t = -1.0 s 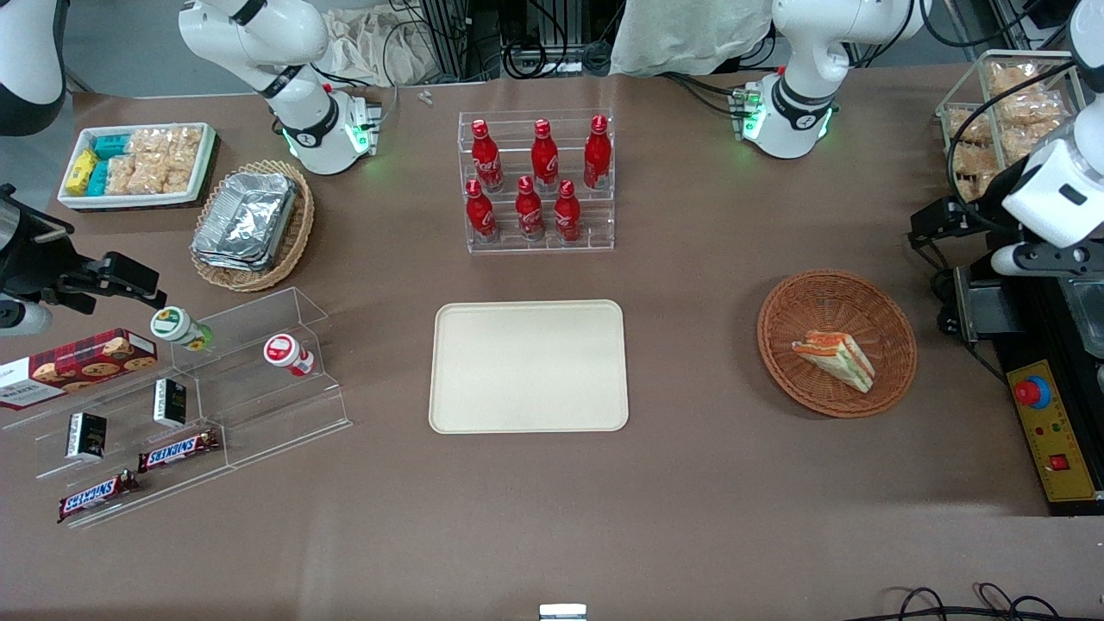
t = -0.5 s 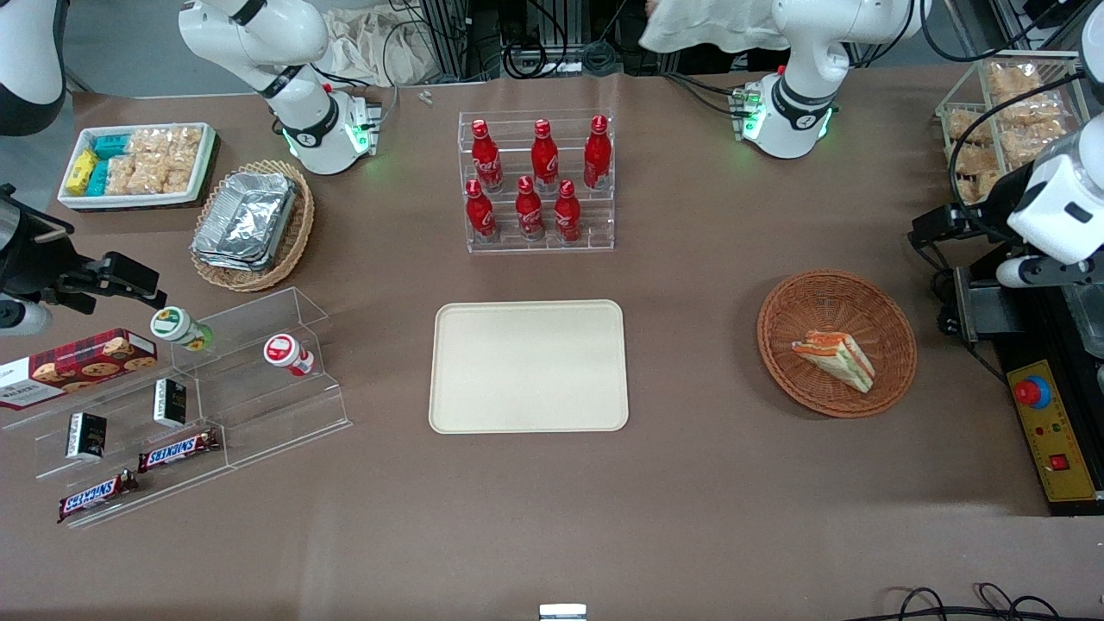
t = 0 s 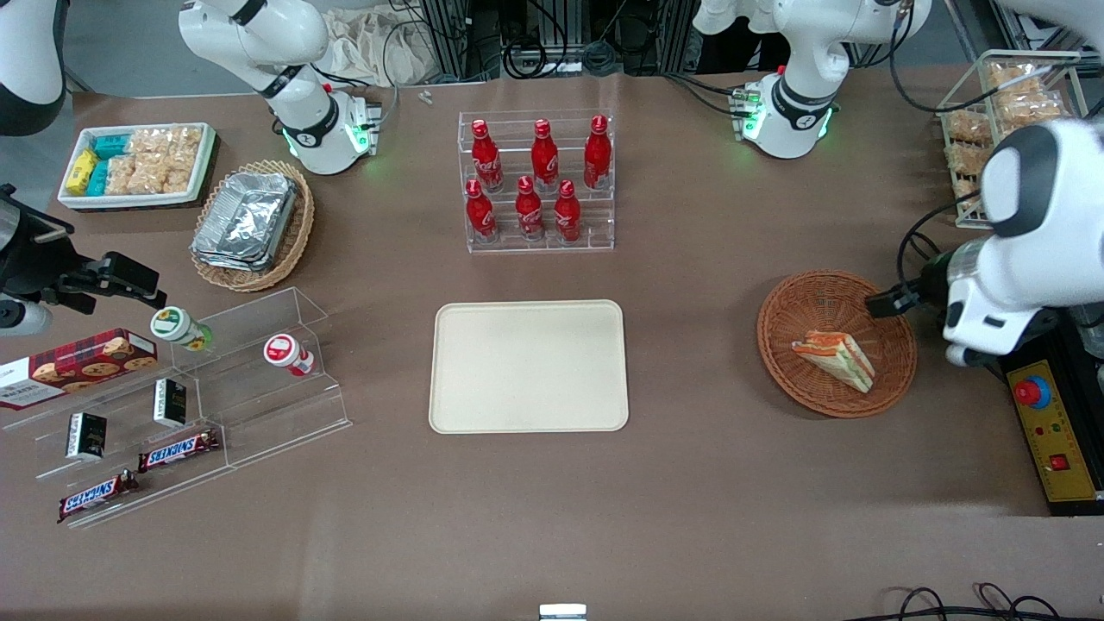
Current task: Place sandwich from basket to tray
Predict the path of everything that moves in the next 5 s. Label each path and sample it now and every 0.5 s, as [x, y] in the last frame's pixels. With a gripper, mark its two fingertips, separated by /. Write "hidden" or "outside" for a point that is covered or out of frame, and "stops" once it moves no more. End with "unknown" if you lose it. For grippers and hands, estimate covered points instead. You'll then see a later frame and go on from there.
wrapped triangular sandwich: [837, 359] [837, 359] [837, 359] [837, 359] [837, 356] [838, 354] [845, 315] [771, 296] [661, 314] [604, 346] [600, 354]
gripper: [874, 305]/[924, 278] [839, 353]/[871, 316] [839, 359]/[866, 320] [852, 355]/[879, 314] [831, 372]/[856, 333] [836, 358]/[849, 340] [868, 300]/[878, 294] [753, 278]/[765, 276] [654, 306]/[665, 306] [595, 328]/[604, 330] [594, 343]/[608, 344]

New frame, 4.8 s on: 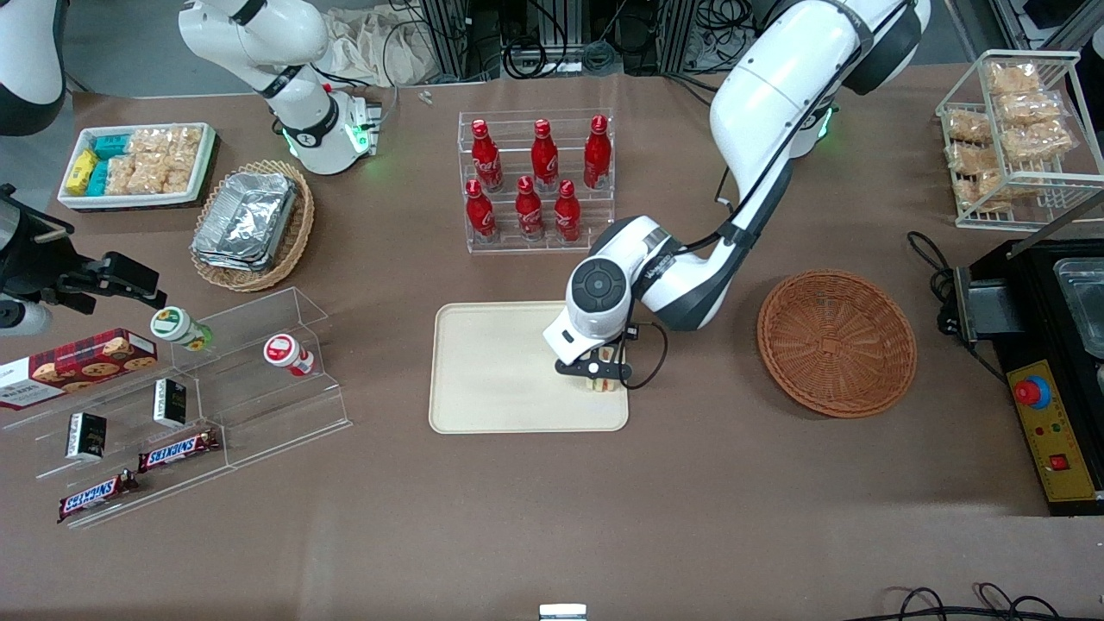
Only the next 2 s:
gripper: [596, 341]/[605, 342] [584, 346]/[616, 347] [597, 349]/[649, 343] [736, 329]/[798, 320] [868, 303]/[934, 296]

